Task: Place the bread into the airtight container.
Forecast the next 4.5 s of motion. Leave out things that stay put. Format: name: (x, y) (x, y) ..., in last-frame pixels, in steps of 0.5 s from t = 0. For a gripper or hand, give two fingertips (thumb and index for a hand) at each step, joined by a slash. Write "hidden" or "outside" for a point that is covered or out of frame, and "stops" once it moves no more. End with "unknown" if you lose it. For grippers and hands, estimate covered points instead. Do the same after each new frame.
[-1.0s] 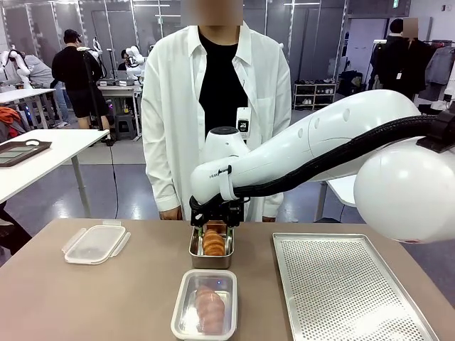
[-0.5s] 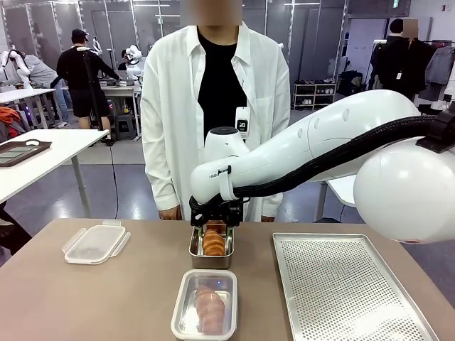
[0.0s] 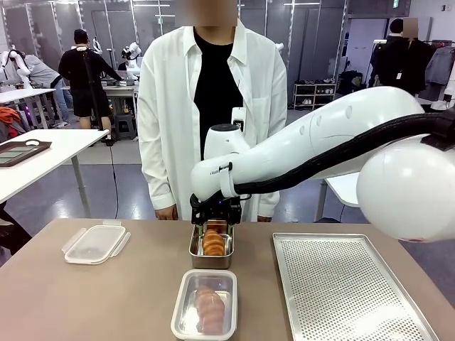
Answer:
clear plastic lid with locking flaps: (96, 243) (96, 243) (123, 225) (184, 212) (211, 222) (212, 237) stops
human hand on the left: (176, 220)/(171, 224) (134, 207)/(125, 215) (140, 212)/(132, 215) (178, 206)/(169, 218) (196, 216)/(183, 227) (198, 229)/(185, 238) (205, 235)/(200, 249) (214, 246)/(211, 259) (195, 240)/(191, 249) (160, 221)/(154, 227)
human hand on the right: (258, 222)/(262, 228) (223, 218)/(225, 226) (172, 212)/(178, 218) (213, 203)/(218, 212) (230, 218)/(238, 229) (230, 235)/(239, 252) (218, 222)/(220, 239) (210, 218)/(211, 229) outside outside
robot's right gripper: (227, 232)/(203, 232) (267, 205)/(241, 207) (341, 186)/(316, 186) (413, 136)/(385, 132) outside/(429, 131) stops

